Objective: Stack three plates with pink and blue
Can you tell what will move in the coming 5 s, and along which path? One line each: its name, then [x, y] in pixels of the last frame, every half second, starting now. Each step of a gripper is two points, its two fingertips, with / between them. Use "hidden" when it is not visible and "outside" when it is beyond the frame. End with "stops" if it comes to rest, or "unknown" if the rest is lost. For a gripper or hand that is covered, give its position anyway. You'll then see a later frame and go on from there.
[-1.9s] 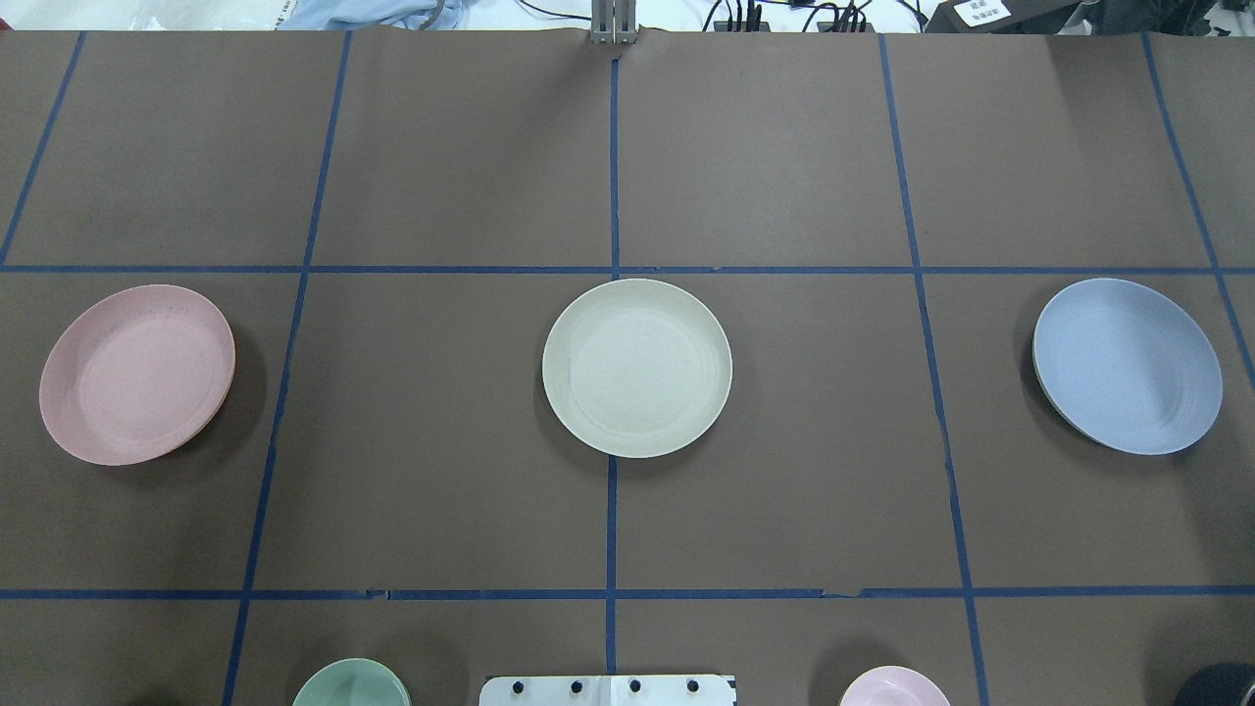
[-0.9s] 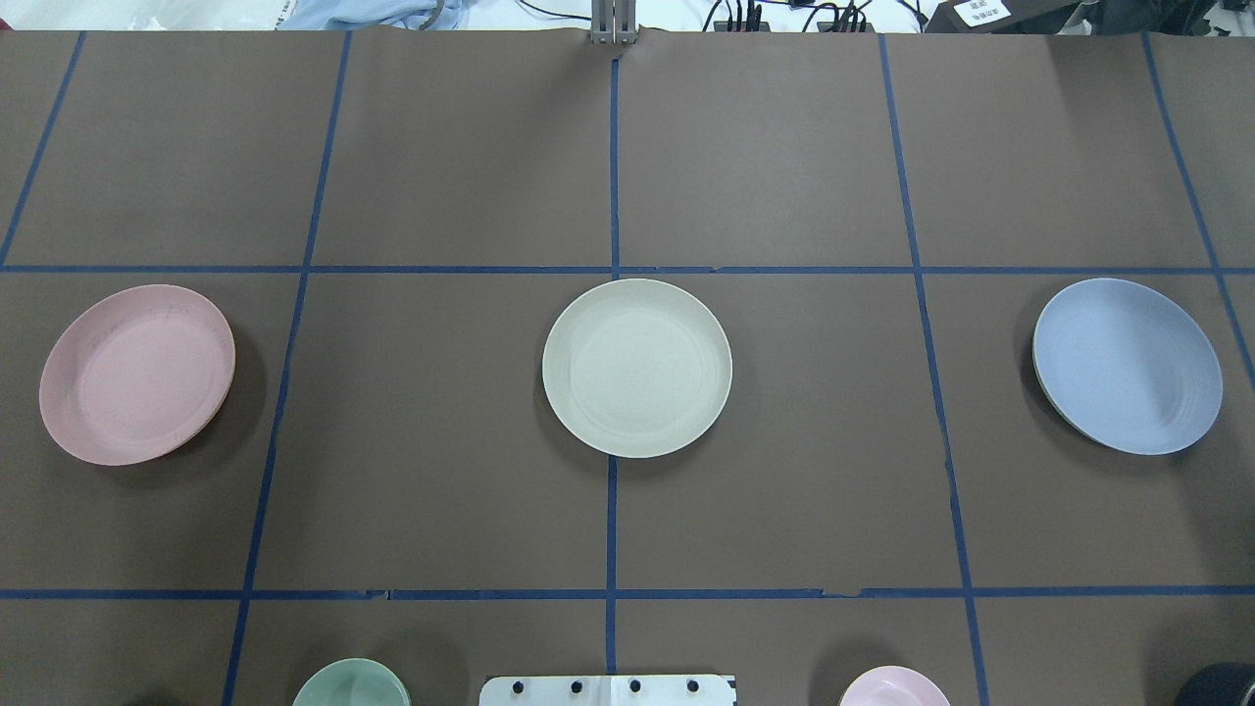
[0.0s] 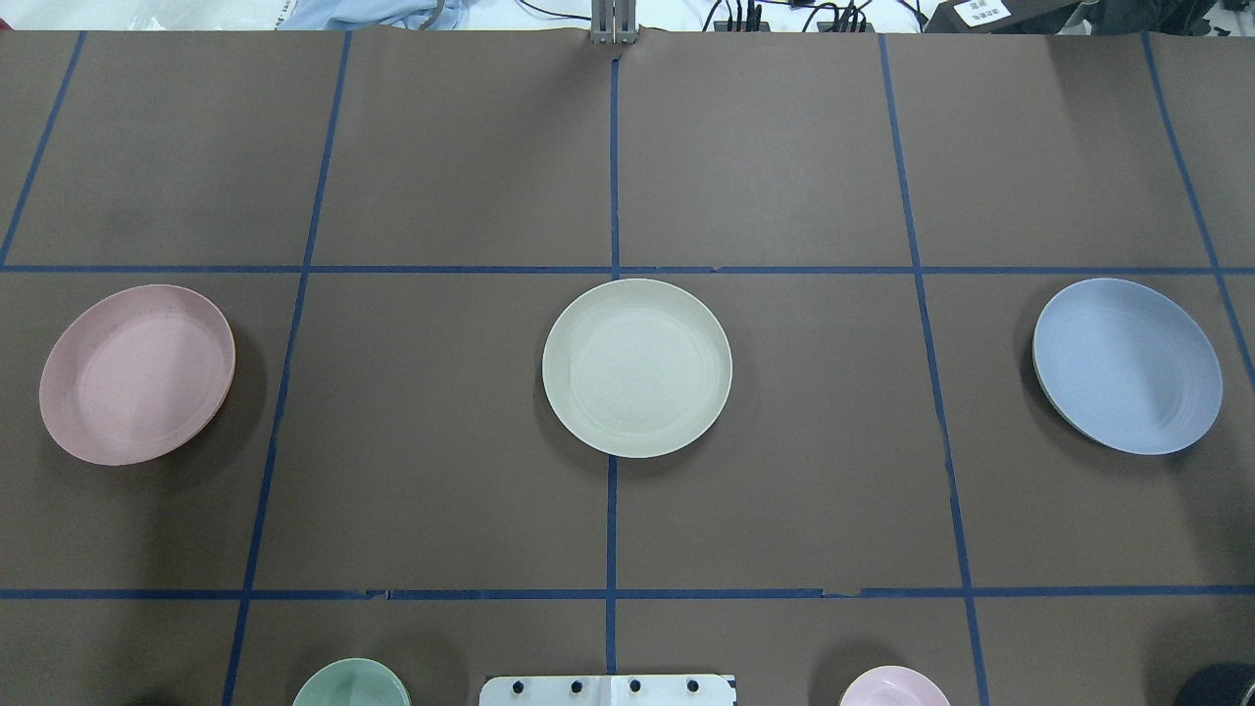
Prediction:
pink plate: [137, 375] [137, 375] [137, 375] [137, 375] [137, 375] [146, 376] [156, 352] [188, 320] [247, 261] [396, 259] [474, 262]
robot's left gripper: outside outside outside/[62, 355] [34, 374]/[78, 372] [52, 376]/[65, 376] [60, 373]/[64, 373] [60, 346]/[63, 345] [107, 296]/[110, 296] [204, 255]/[207, 254] [314, 281]/[318, 279] [366, 288]/[370, 286]
robot's right gripper: outside outside outside outside outside outside outside outside [1206, 336]/outside [1185, 362]/[1248, 358] [1182, 373]/[1231, 370]

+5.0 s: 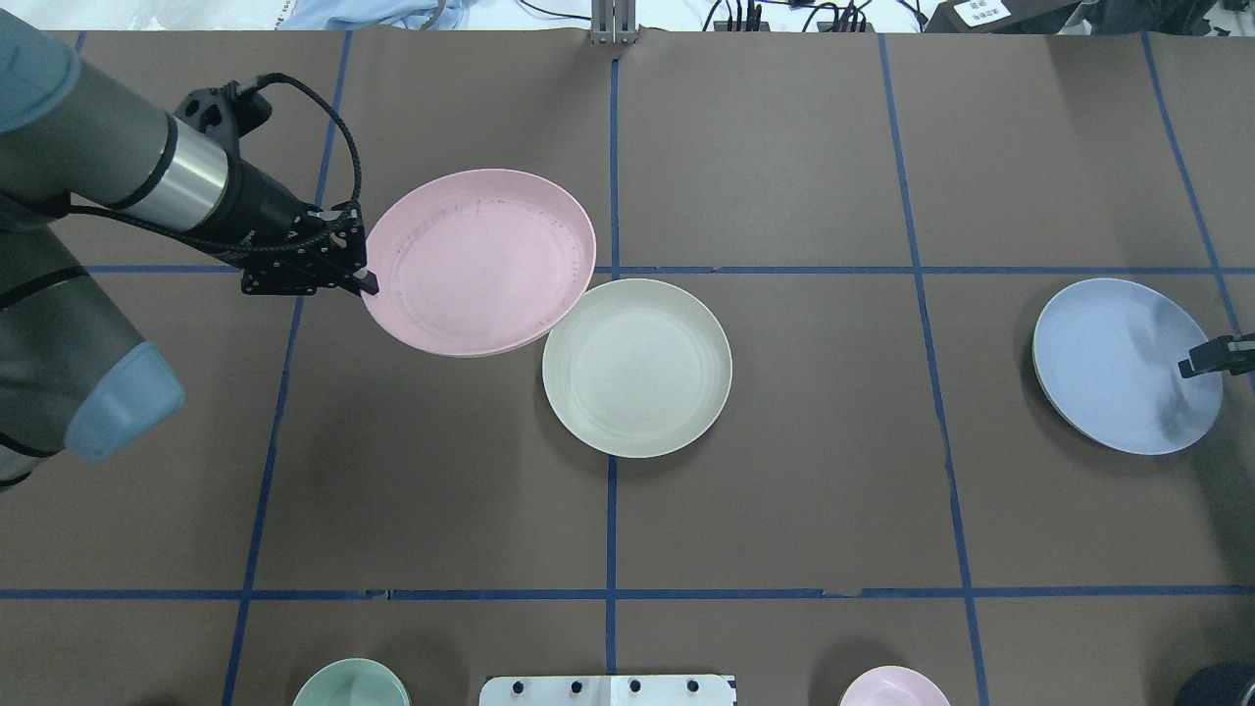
pink plate: [478, 263] [538, 294] [597, 325] [629, 339] [642, 359] [639, 365] [639, 365] [639, 365] [639, 365] [639, 365] hidden
blue plate: [1127, 367] [1115, 365] [1102, 363] [1095, 337] [1085, 312] [1053, 276] [973, 267] [761, 293] [665, 335] [638, 358] [639, 363]
robot's left gripper: [373, 289]/[376, 287] [430, 293]/[434, 291] [496, 346]/[500, 344] [539, 369]/[542, 367] [539, 379]/[562, 367] [474, 374]/[539, 345] [373, 321]/[449, 308] [238, 271]/[317, 269] [173, 237]/[256, 237] [169, 237]/[252, 237] [164, 242]/[247, 242]
robot's right gripper: [1183, 373]/[1229, 370] [1198, 374]/[1206, 373] [1187, 353]/[1191, 353] [1179, 328]/[1182, 328] [1179, 313]/[1182, 314] [1144, 278]/[1147, 279] [1013, 280]/[1016, 281] [844, 301]/[847, 302] [748, 344]/[752, 345] [728, 360]/[732, 361] [724, 335]/[767, 346]

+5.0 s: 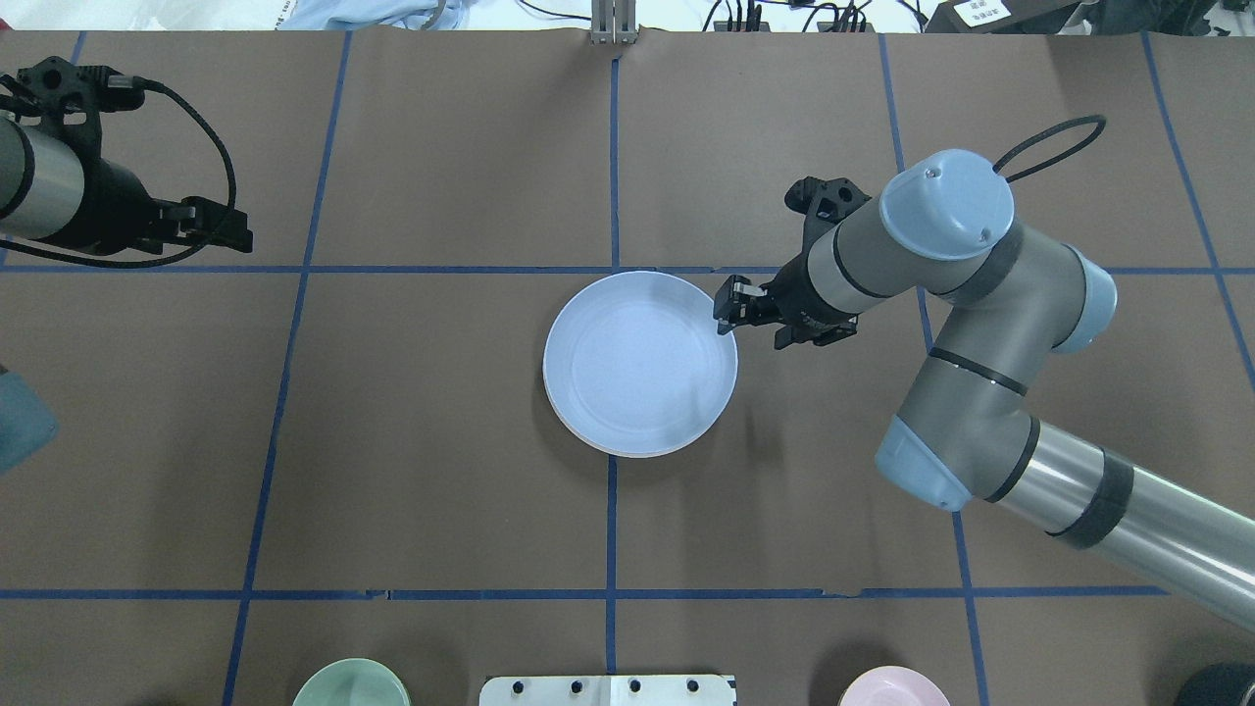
robot's left gripper: [164, 242]/[246, 242] [83, 205]/[169, 214] outside outside outside outside outside outside stops
robot's right gripper: [727, 330]/[774, 342] [848, 258]/[920, 267] [1110, 246]/[1180, 236] outside outside outside outside outside outside outside outside

